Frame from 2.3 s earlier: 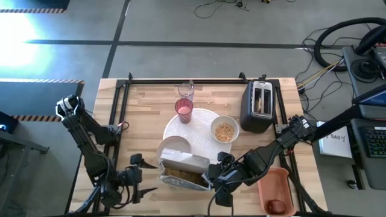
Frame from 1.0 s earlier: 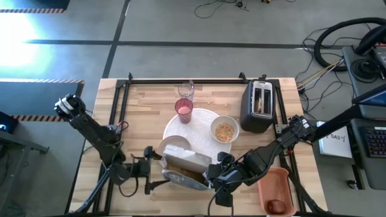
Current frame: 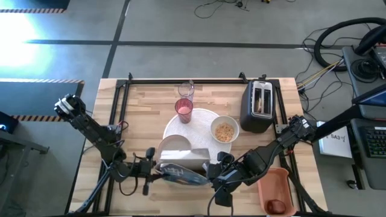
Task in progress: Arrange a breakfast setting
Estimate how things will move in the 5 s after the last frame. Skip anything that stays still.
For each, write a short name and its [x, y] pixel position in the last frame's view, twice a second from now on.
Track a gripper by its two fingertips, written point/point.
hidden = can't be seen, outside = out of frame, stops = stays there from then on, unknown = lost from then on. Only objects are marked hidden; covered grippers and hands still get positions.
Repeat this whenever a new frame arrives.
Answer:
blue cereal box: [184, 168] [179, 169] [165, 158] [153, 136] [145, 112] [138, 93] [132, 86] [129, 83] stops
robot's left gripper: [170, 172]/[170, 174] [165, 175]/[165, 176] [148, 158]/[148, 158] [137, 140]/[137, 140] [133, 119]/[133, 119] [131, 102]/[132, 102] [131, 96]/[131, 96] [130, 95]/[131, 95] [128, 100]/[134, 100] [123, 107]/[132, 107] [123, 107]/[132, 107]

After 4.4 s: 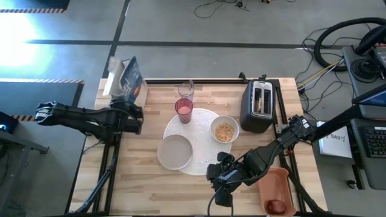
robot's left gripper: [124, 106]/[133, 106] [123, 107]/[132, 107] [123, 107]/[132, 106] [123, 107]/[132, 107] [123, 105]/[133, 105] [125, 107]/[136, 110] [155, 123]/[162, 133] [149, 106]/[159, 115] [139, 103]/[150, 110] [139, 103]/[150, 111] [143, 109]/[153, 117]

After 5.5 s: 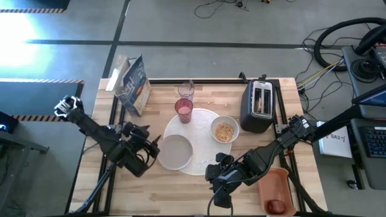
robot's left gripper: [150, 126]/[160, 135] [160, 137]/[168, 148] [166, 143]/[173, 155] [164, 138]/[171, 150] [158, 136]/[166, 147] [153, 129]/[161, 139] stops
robot's right gripper: [210, 188]/[211, 179] [210, 188]/[211, 179] [210, 188]/[211, 179] [210, 188]/[211, 179] [207, 189]/[203, 181] [189, 197]/[187, 187] [222, 129]/[228, 124] [242, 109]/[249, 108] [254, 104]/[262, 104] stops

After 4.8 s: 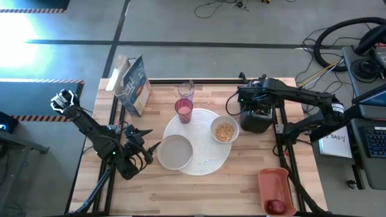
slice of toast: hidden hidden hidden hidden [253, 100] [223, 114] [185, 142] [180, 148] [177, 150] stops
robot's right gripper: [256, 107]/[260, 106] [257, 107]/[260, 107] [258, 108]/[259, 108] [256, 102]/[256, 102] [253, 94]/[253, 94] [228, 109]/[228, 109] [191, 141]/[191, 141] [180, 146]/[180, 146] [174, 153]/[174, 152] [175, 152]/[176, 152] [177, 151]/[180, 148]

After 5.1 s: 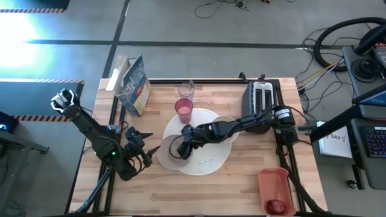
robot's right gripper: [179, 148]/[183, 145] [198, 142]/[201, 139] [227, 153]/[231, 150] [256, 180]/[262, 177] [274, 200]/[283, 195] [275, 205]/[283, 199] [276, 209]/[280, 201] [282, 212]/[284, 203] [283, 210]/[283, 200] [279, 208]/[278, 198] [274, 206]/[273, 196]

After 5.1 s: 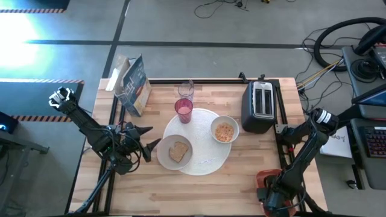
robot's right gripper: [273, 206]/[272, 197] [274, 206]/[272, 197] [275, 205]/[274, 198] [275, 204]/[274, 200] [276, 204]/[276, 199] [278, 210]/[278, 201] [279, 211]/[280, 202] [278, 211]/[281, 203] [277, 213]/[279, 205] [274, 216]/[277, 202] outside/[277, 203]

